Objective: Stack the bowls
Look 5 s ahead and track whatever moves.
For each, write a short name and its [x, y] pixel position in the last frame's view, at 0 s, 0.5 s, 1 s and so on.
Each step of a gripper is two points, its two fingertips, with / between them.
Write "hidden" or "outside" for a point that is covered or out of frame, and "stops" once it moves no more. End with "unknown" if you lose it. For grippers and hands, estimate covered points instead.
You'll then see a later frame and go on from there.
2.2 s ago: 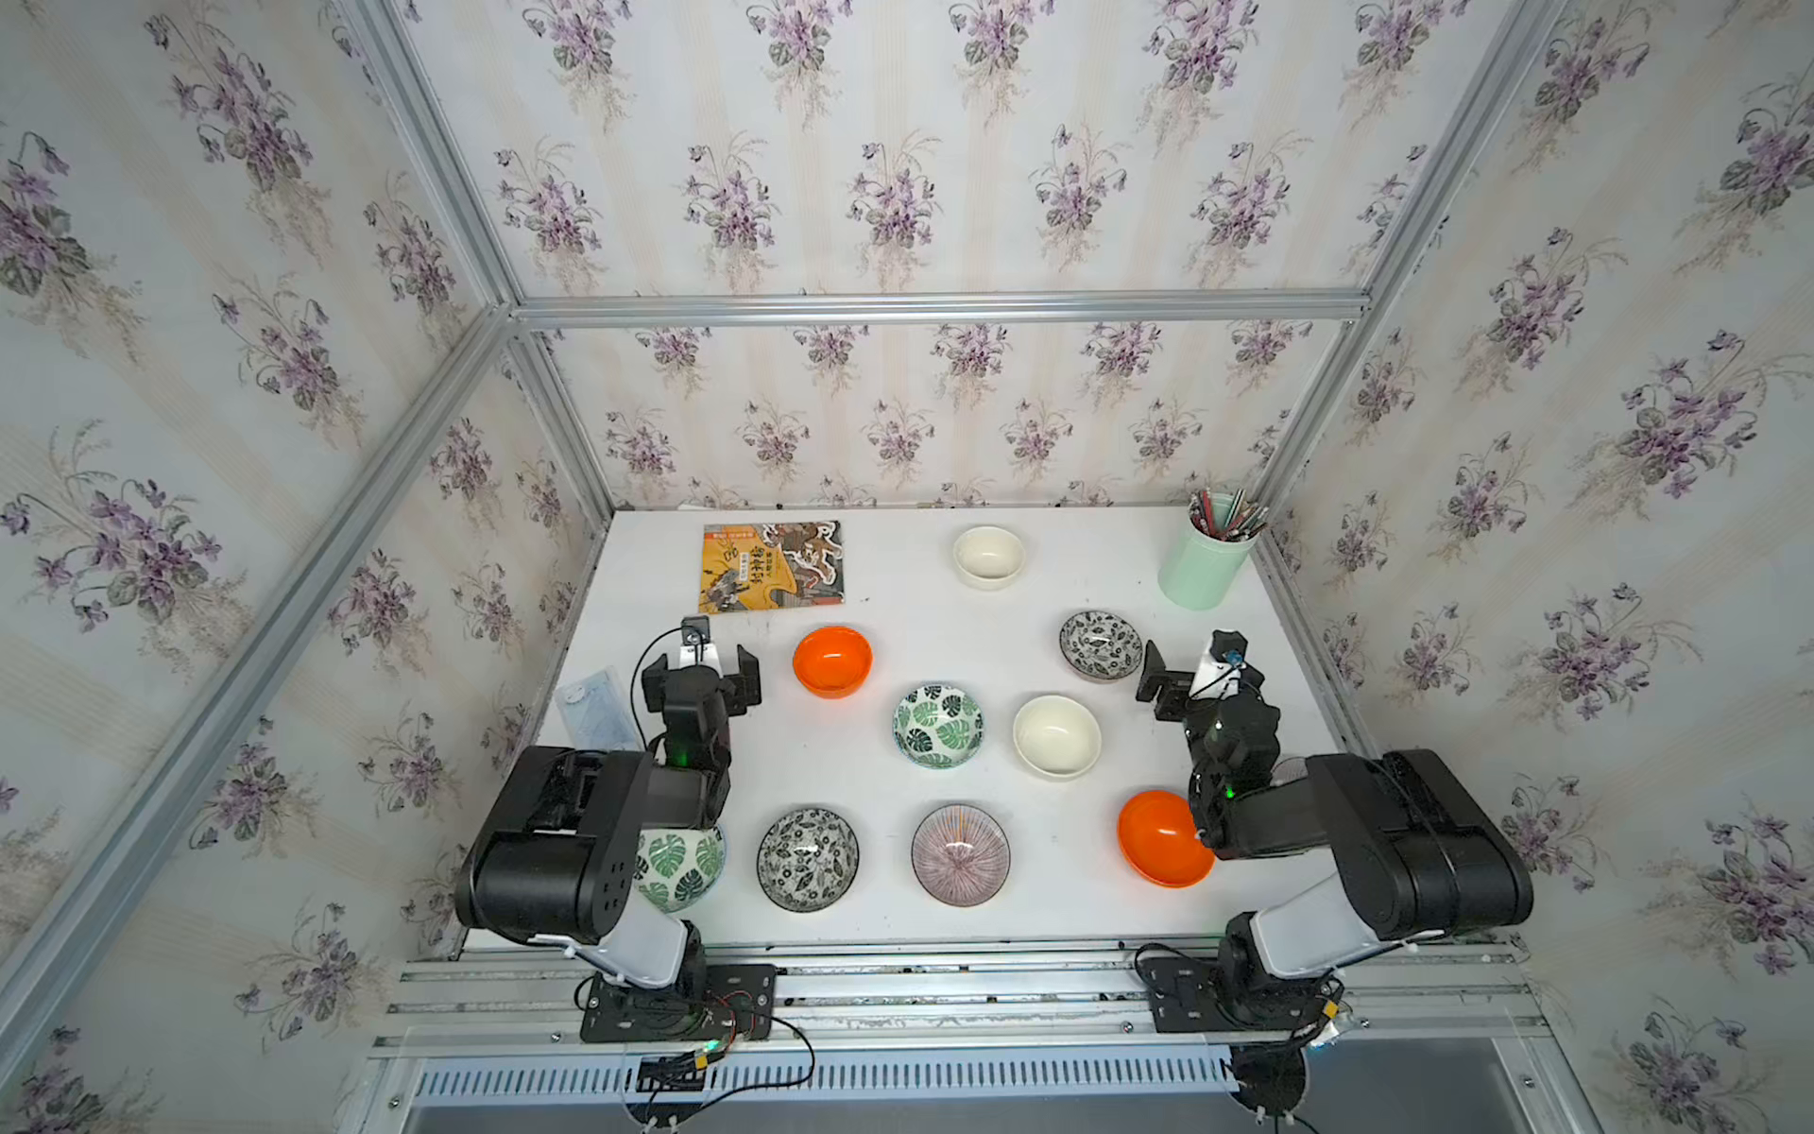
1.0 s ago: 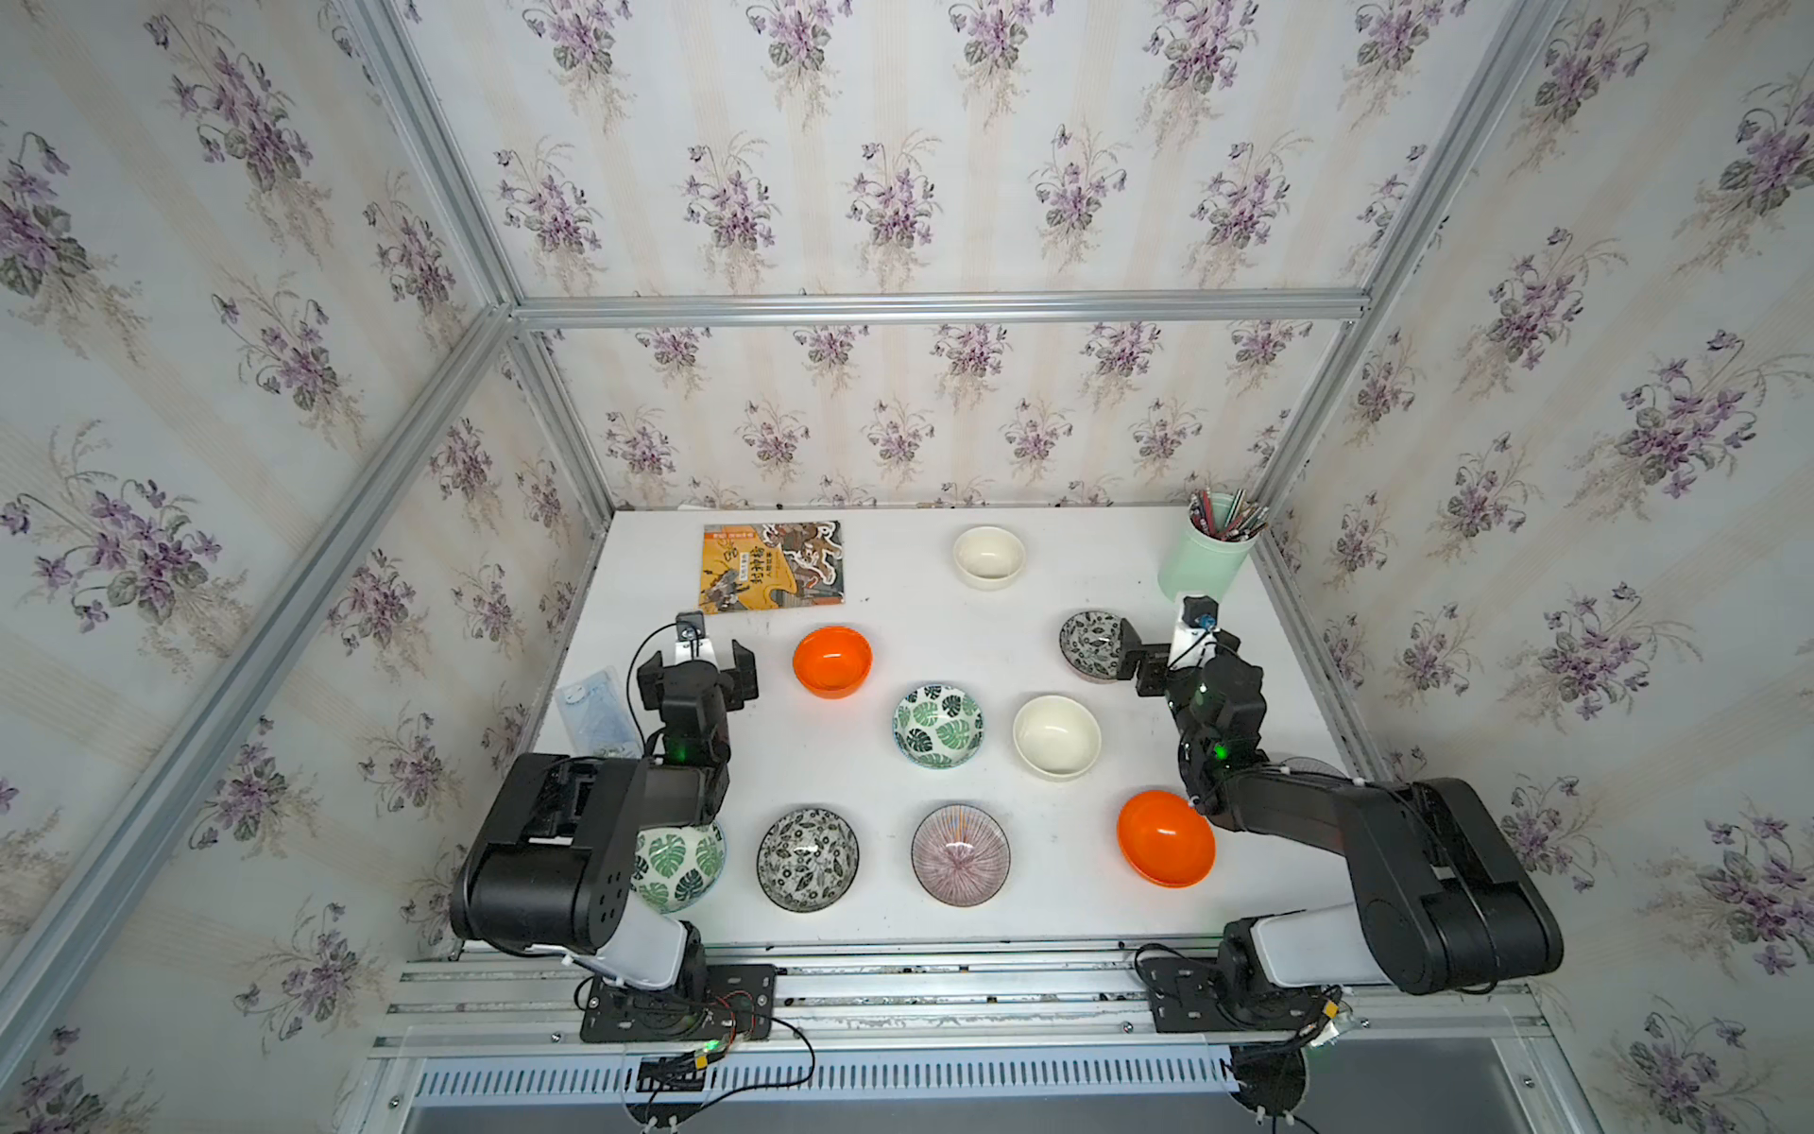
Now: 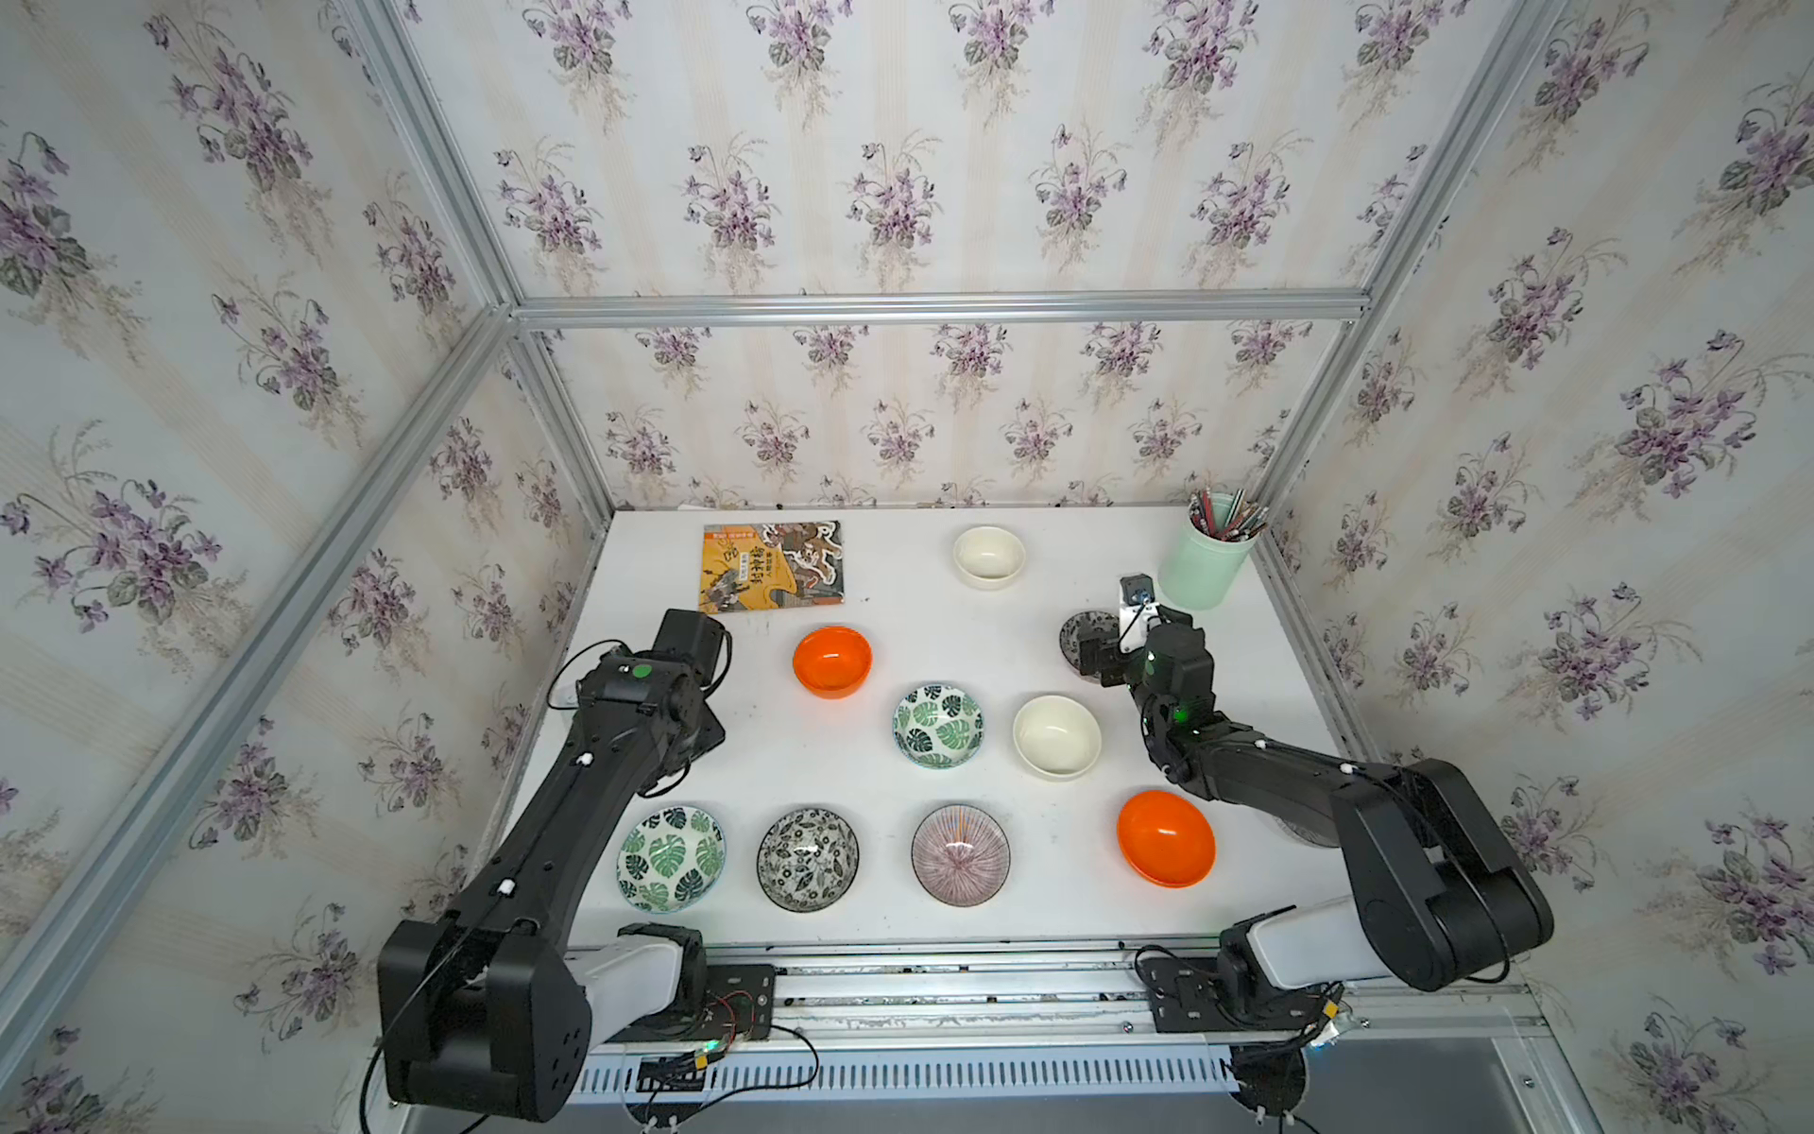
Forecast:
green leaf-patterned bowl: [672, 856] [672, 854] [708, 780] [788, 670] [918, 694] [934, 715] stops
robot's left gripper: [646, 770]/[689, 743] [677, 826]/[707, 803] [690, 813]/[693, 810] [836, 651]/[840, 651] [947, 694]/[950, 696] [960, 730]/[963, 733] [961, 735]/[963, 738] [961, 732]/[967, 738] [955, 719]/[971, 733] [872, 649]/[933, 677] [789, 651]/[860, 664]
robot's right gripper: [1082, 620]/[1152, 607] [1072, 621]/[1140, 607] [1071, 626]/[1138, 611] [1091, 611]/[1161, 606] [1172, 610]/[1244, 629] [1173, 612]/[1244, 635] [1170, 614]/[1241, 637] [1163, 611]/[1233, 633] [1162, 608]/[1233, 629] [1080, 543]/[1143, 550] [1015, 521]/[1058, 529]

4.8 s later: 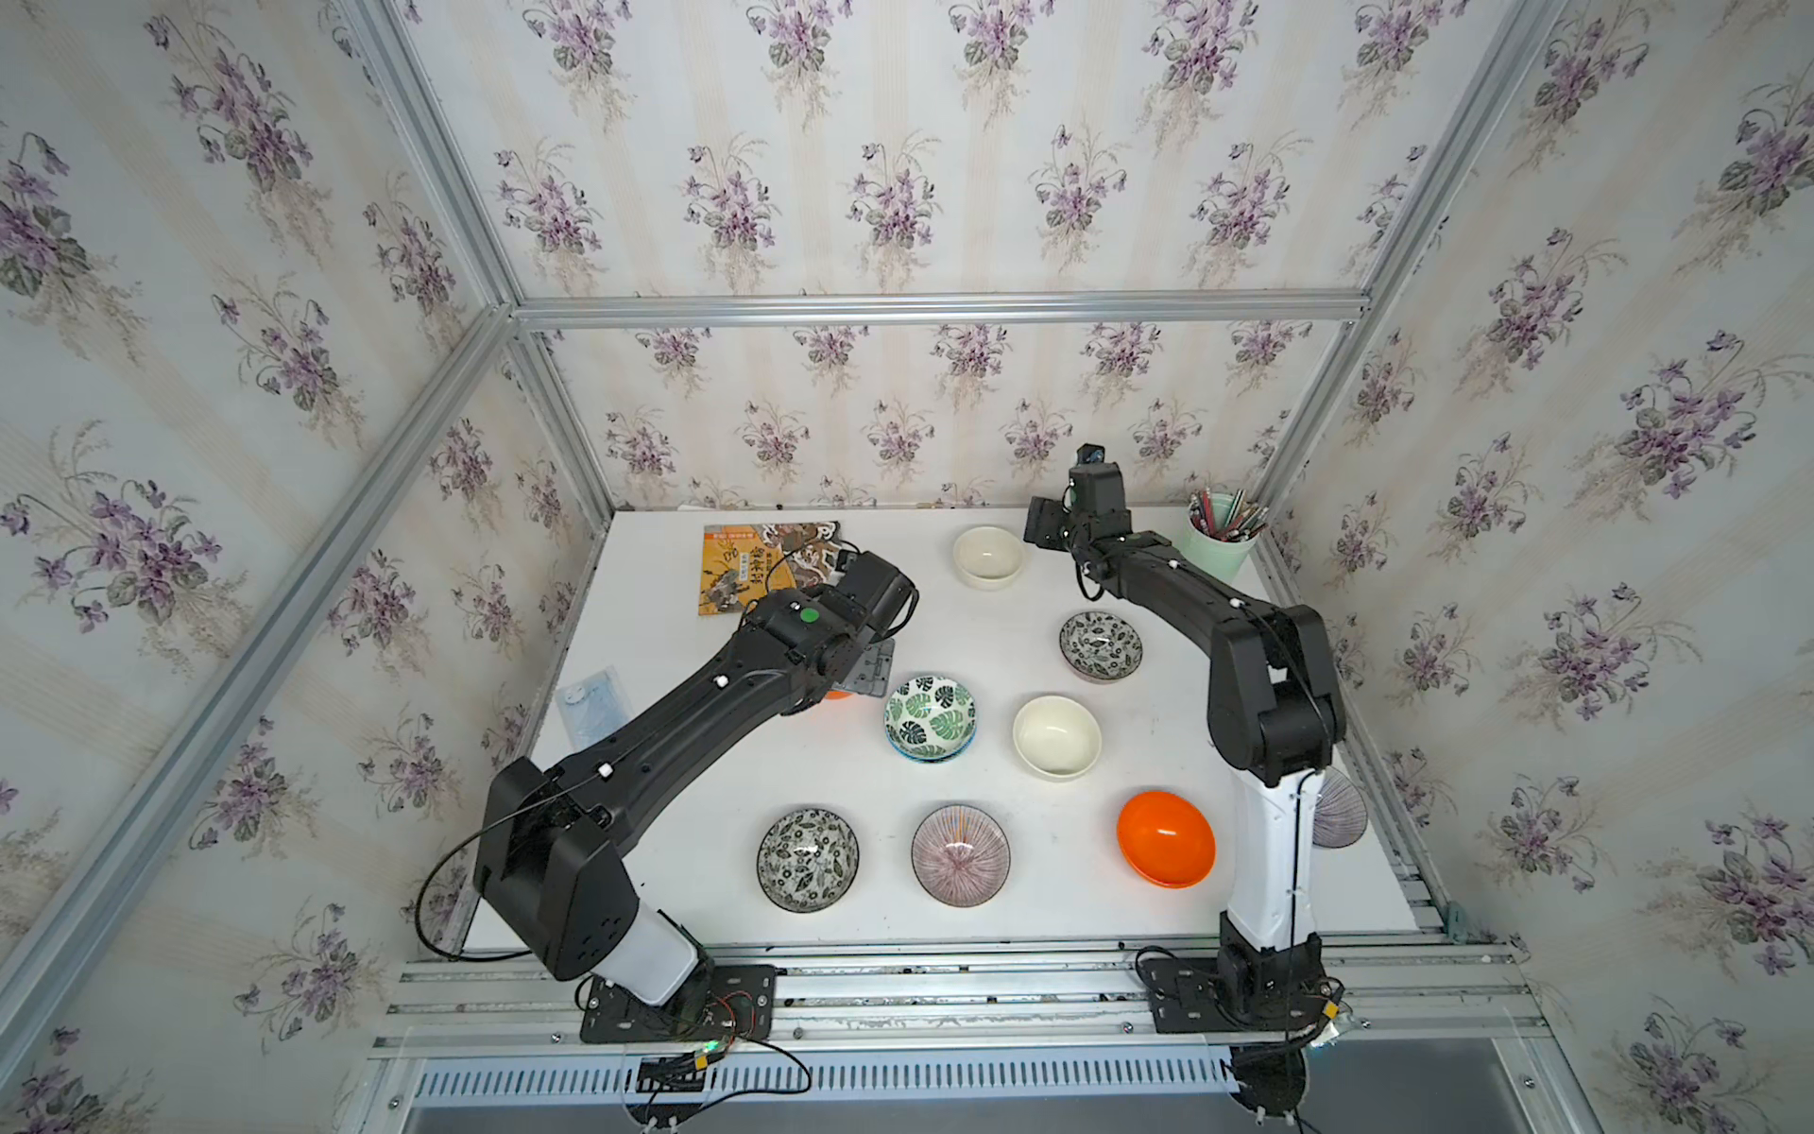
cream bowl: [986, 556] [987, 556] [989, 556] [1013, 519] [1033, 612] [1053, 704] [1052, 718] [1052, 717] [1047, 715] [1038, 711] [1028, 707]
robot's right gripper: [1029, 511]/[1078, 517] [1008, 542]/[1044, 549] [1017, 562]/[1020, 563] [1047, 522]/[1052, 523] [1092, 666]/[1098, 666] [1099, 718]/[1105, 718] [1088, 717]/[1097, 717] [1080, 721]/[1113, 722] [1074, 718]/[1086, 718] [1054, 705]/[1065, 705] [1049, 701]/[1070, 702]

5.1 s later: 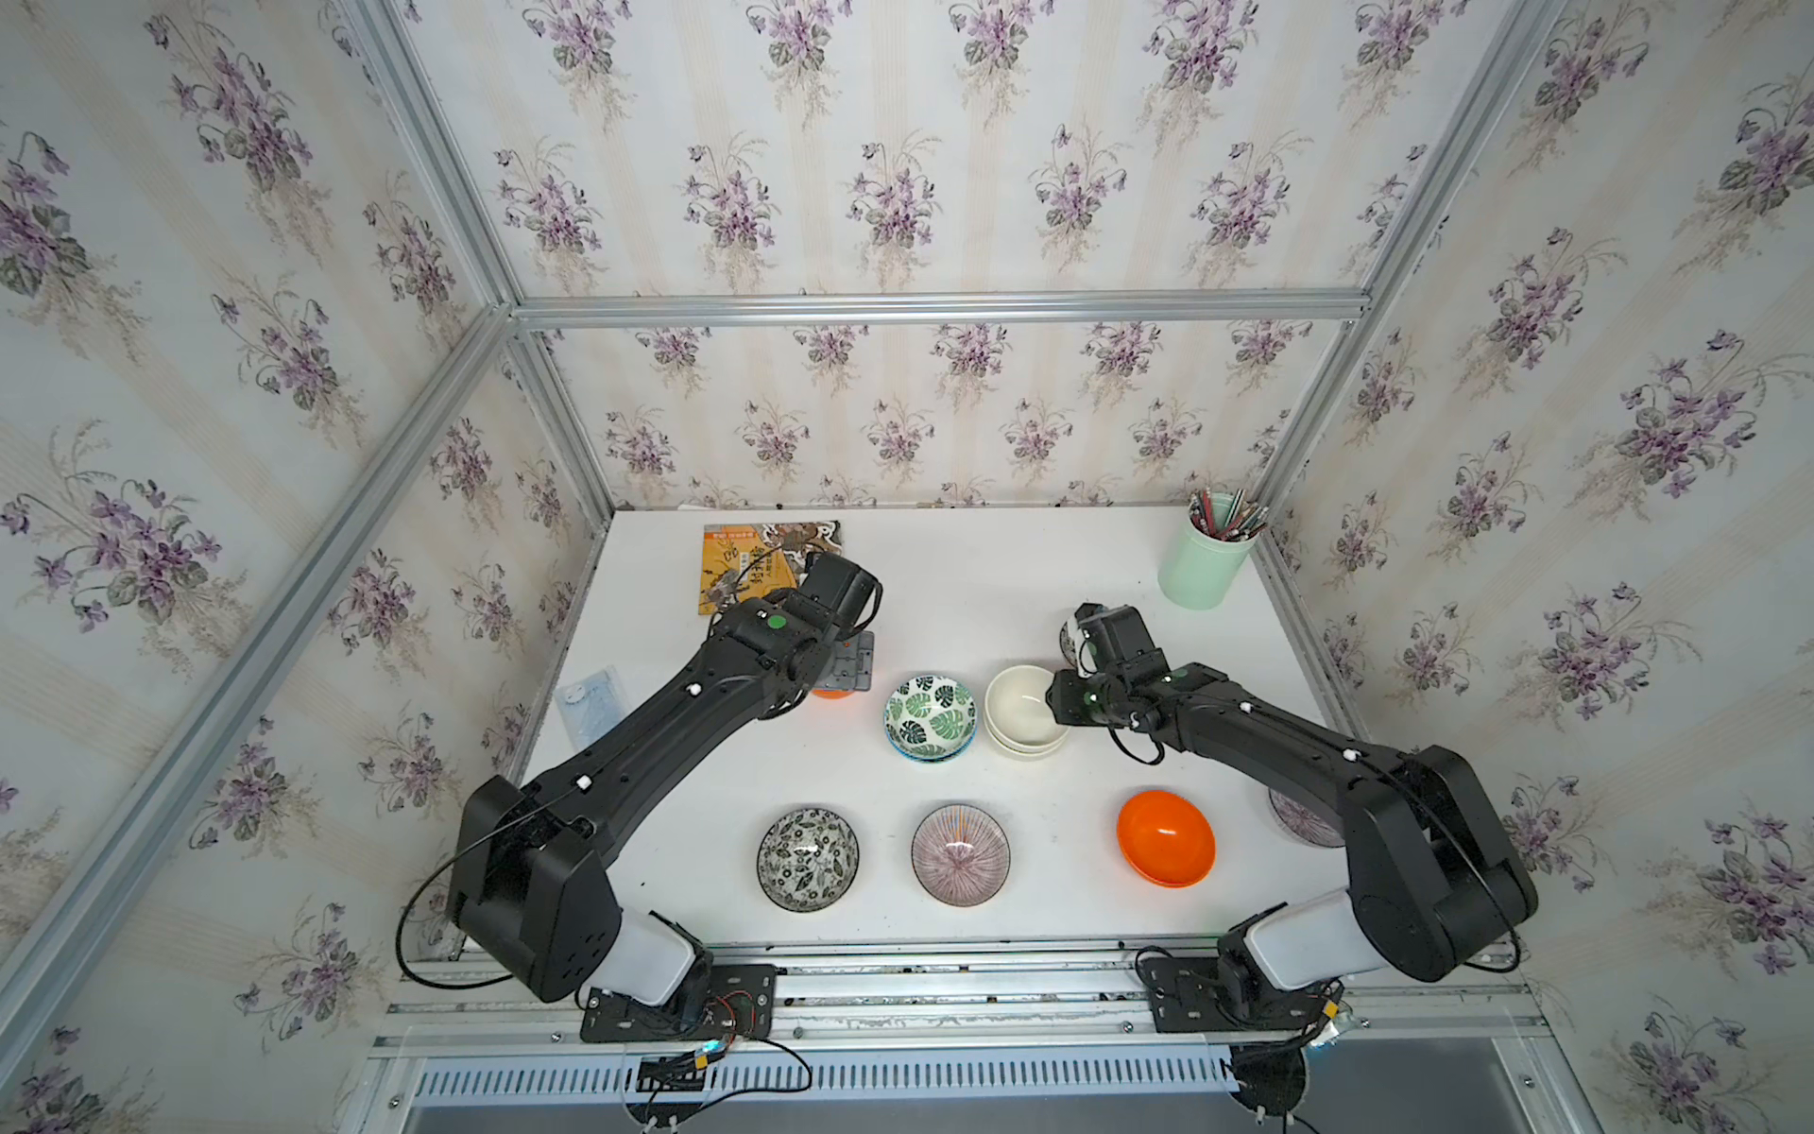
black-and-white floral bowl: [1100, 644] [1100, 644] [1100, 644] [1101, 646] [1120, 682] [1120, 712] stops
robot's left gripper: [782, 655]/[852, 660] [781, 651]/[851, 656] [773, 653]/[844, 658] [769, 658]/[840, 662] [777, 659]/[847, 663] [785, 652]/[855, 655] [788, 645]/[857, 649] [788, 639]/[858, 643] [782, 644]/[852, 648] [741, 656]/[813, 650] [706, 666]/[778, 649]
robot's right gripper: [1048, 697]/[1071, 698] [1128, 637]/[1160, 646] [1130, 645]/[1157, 653] [1140, 647]/[1144, 649] [1159, 693]/[1164, 694] [1155, 715]/[1160, 716] [1161, 719]/[1165, 721] [1154, 725]/[1165, 729] [1120, 675]/[1145, 680] [922, 792]/[945, 774] [826, 820]/[850, 798]

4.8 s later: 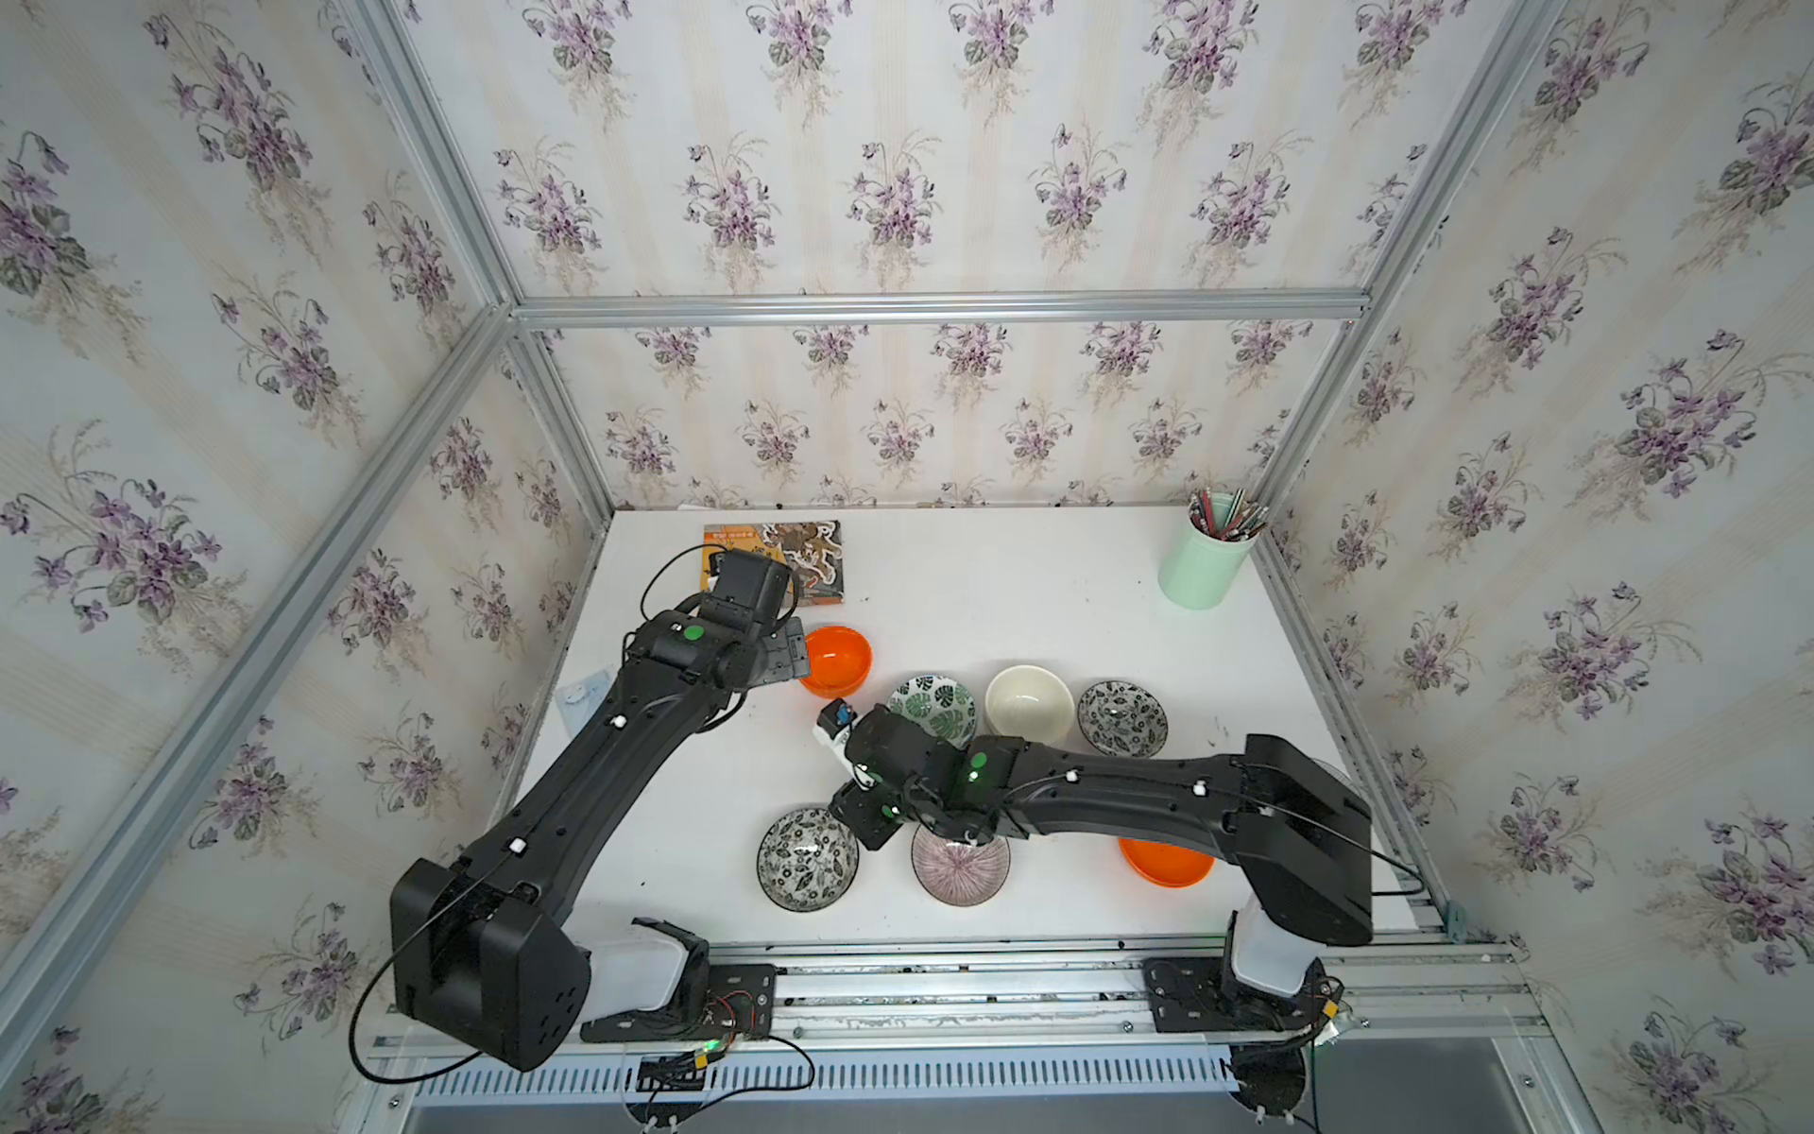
black-and-white floral bowl: [808, 856] [808, 856] [833, 830] [959, 700] [1076, 698] [1123, 705] stops
robot's right gripper: [833, 809]/[855, 789] [834, 833]/[847, 819] [831, 818]/[836, 813] [1035, 661]/[1040, 661] [1154, 686]/[1159, 687] [1157, 708]/[1162, 709] stops

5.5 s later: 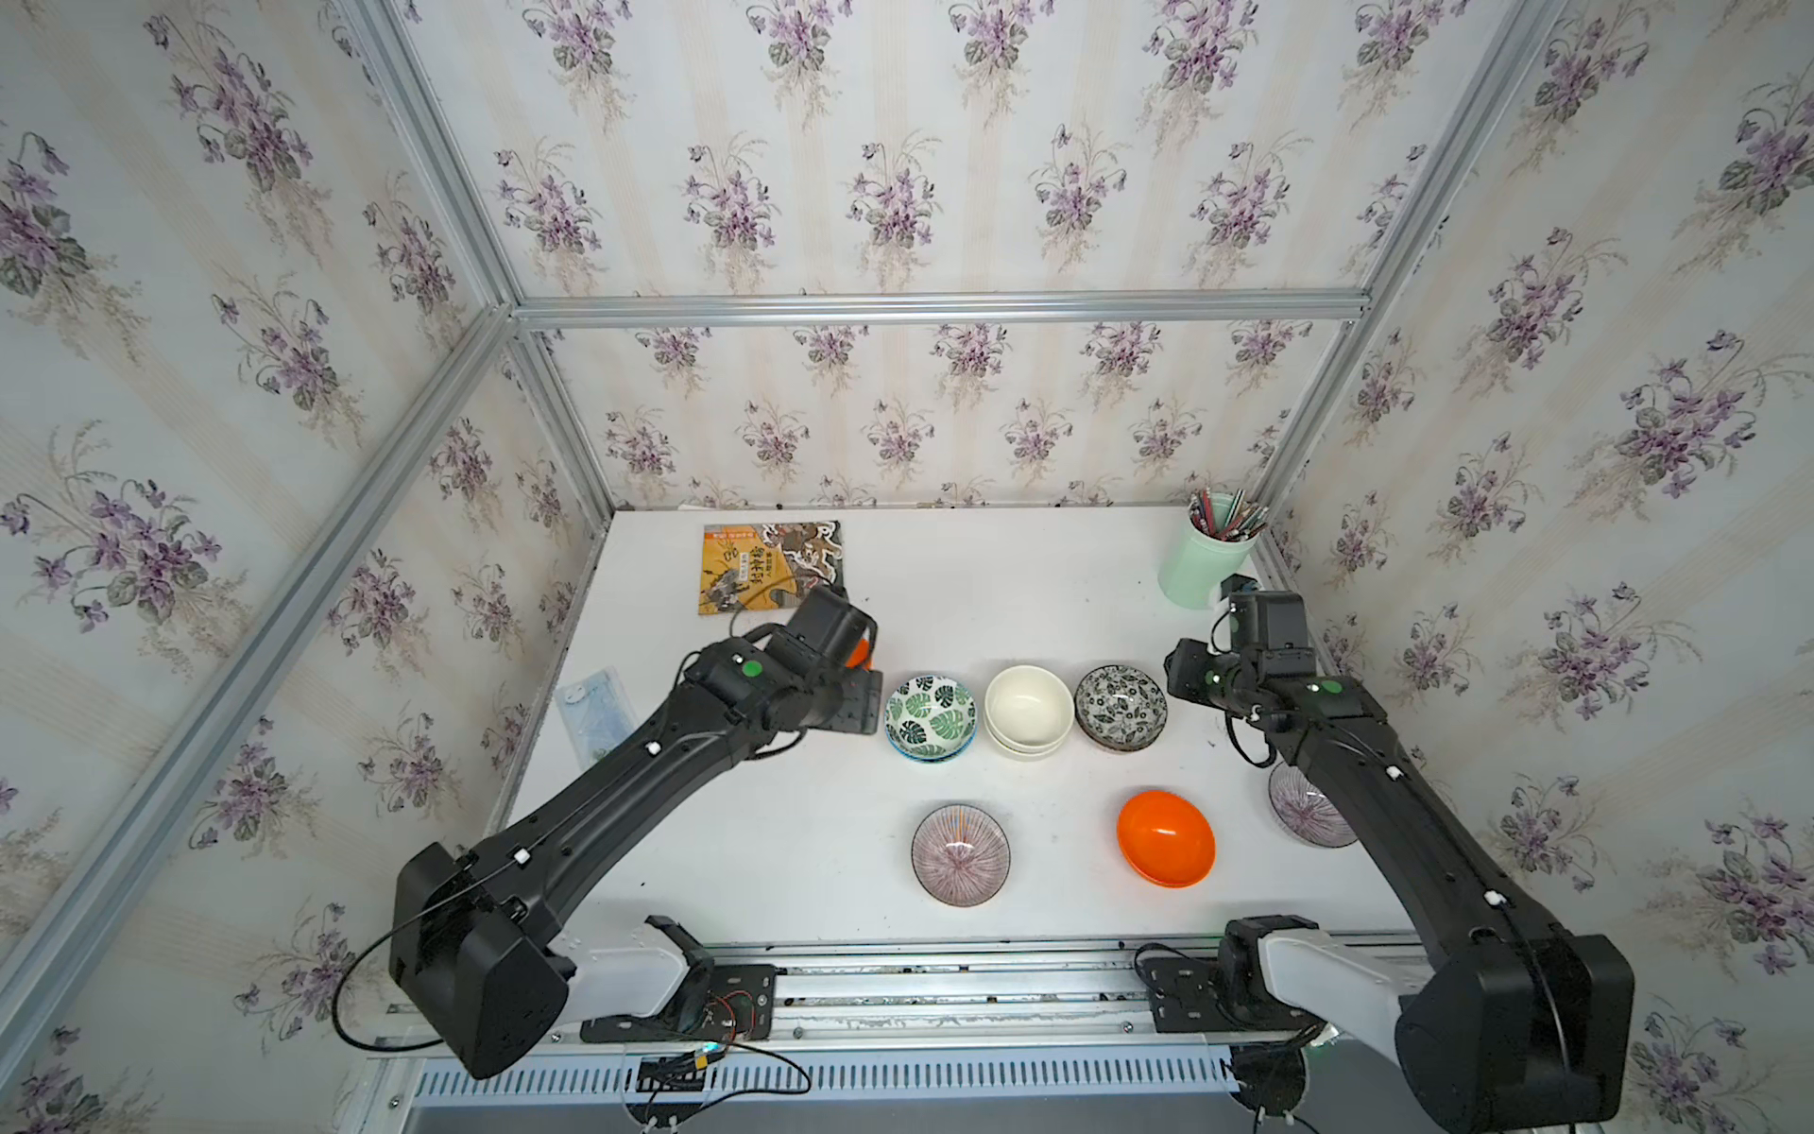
pink striped bowl: [961, 853] [961, 853] [961, 855] [912, 827] [814, 781] [773, 746] [770, 729] stops
robot's left gripper: [809, 694]/[871, 701] [881, 818]/[932, 842] [900, 839]/[928, 853] [890, 821]/[895, 823] [760, 799]/[766, 798] [726, 769]/[730, 766] [732, 757]/[736, 754] [722, 755]/[737, 745] [694, 740]/[735, 716] [744, 694]/[807, 682] [749, 698]/[812, 687]
robot's right gripper: [1167, 662]/[1197, 669] [1154, 640]/[1187, 647] [1150, 634]/[1183, 640] [1131, 640]/[1163, 645] [1099, 631]/[1130, 632] [1053, 639]/[1083, 636] [1053, 643]/[1085, 640] [1060, 640]/[1093, 637] [1194, 636]/[1232, 653] [1267, 709]/[1302, 740] [1260, 741]/[1296, 772]

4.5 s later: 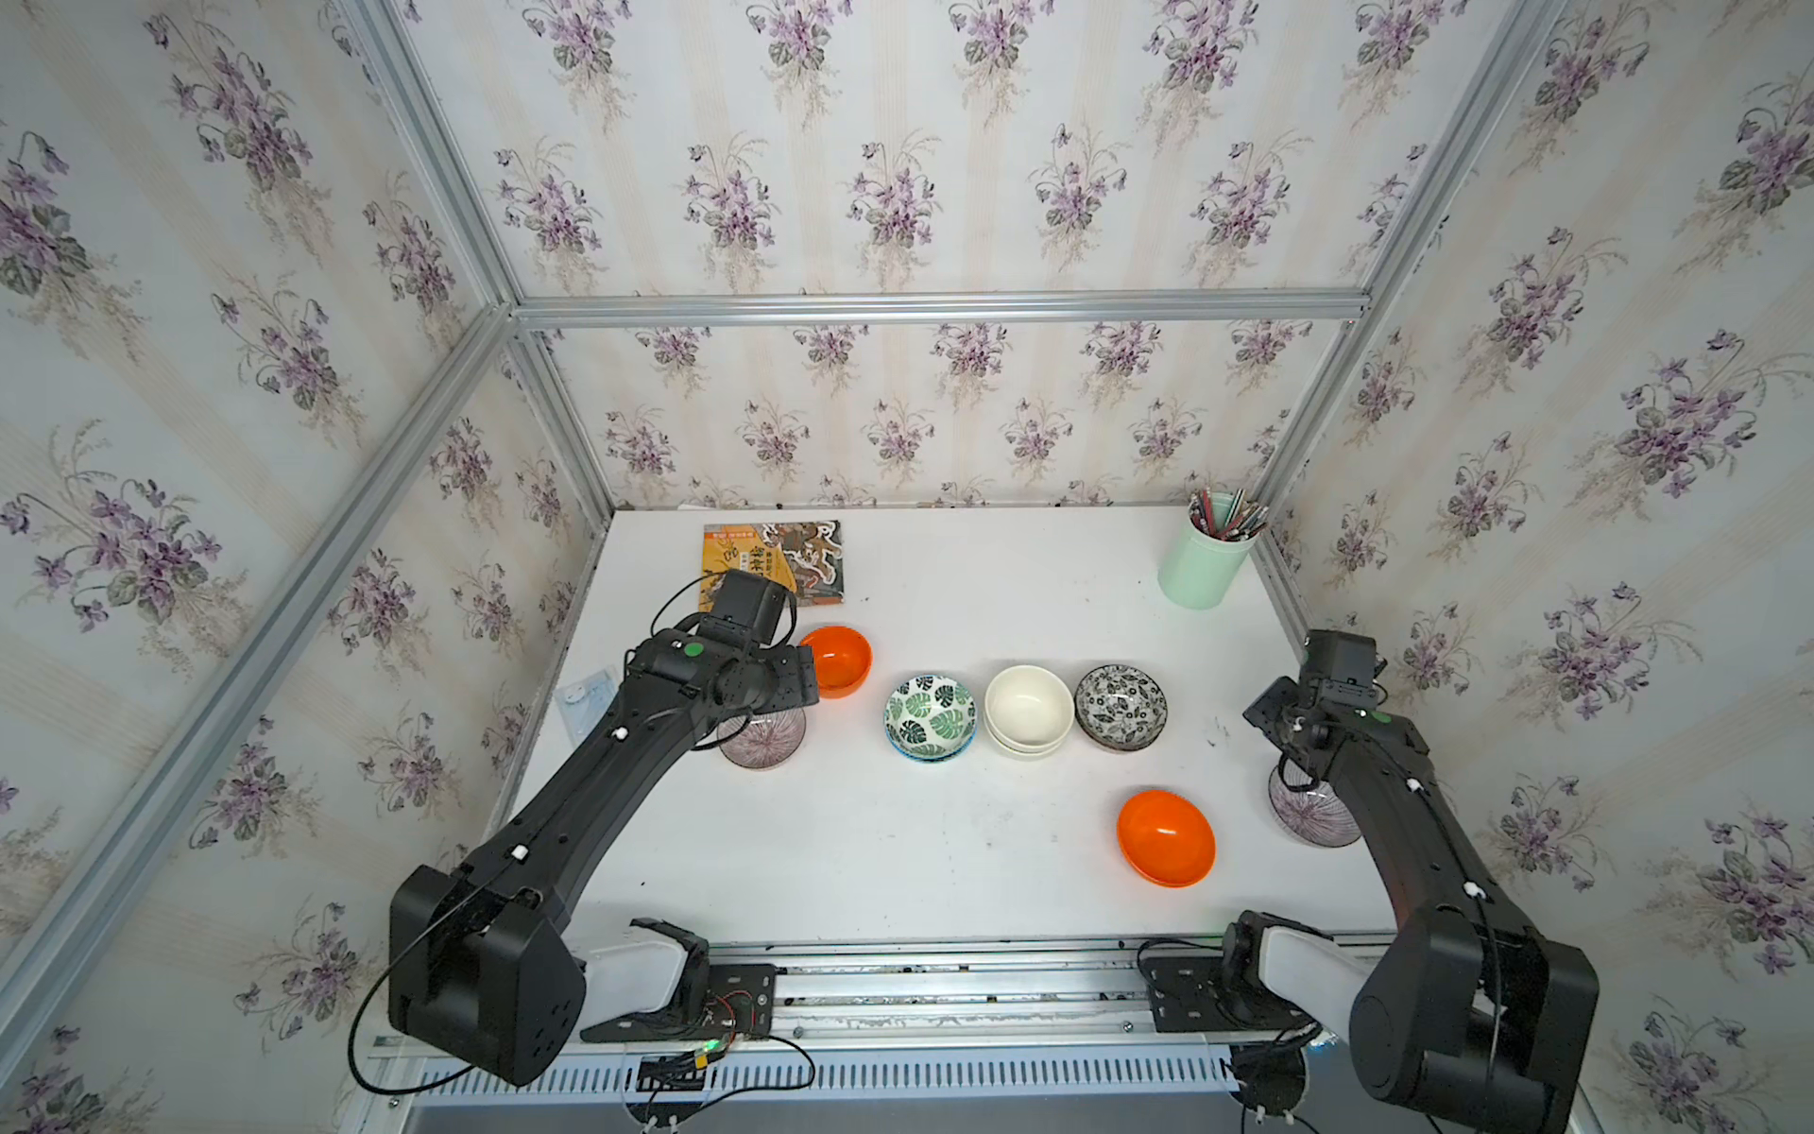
pink striped bowl: [1315, 802] [1315, 799] [1313, 789] [1197, 683] [1028, 668] [943, 699] [915, 708] [900, 709] [898, 697] [862, 676] [802, 692]
robot's left gripper: [744, 694]/[807, 682] [749, 698]/[812, 687] [754, 697]/[816, 686] [770, 675]/[828, 664] [773, 592]/[830, 581] [832, 633]/[882, 636] [857, 668]/[895, 678] [872, 688]/[879, 690] [868, 685]/[873, 687] [822, 665]/[827, 666] [726, 703]/[730, 701]
robot's right gripper: [1267, 709]/[1302, 740] [1260, 741]/[1296, 772] [1284, 753]/[1286, 755] [1161, 649]/[1168, 650] [975, 698]/[980, 692] [926, 760]/[926, 752] [902, 761]/[902, 753] [894, 763]/[894, 755] [887, 751]/[890, 721] [895, 732]/[919, 652] [929, 679]/[982, 611]

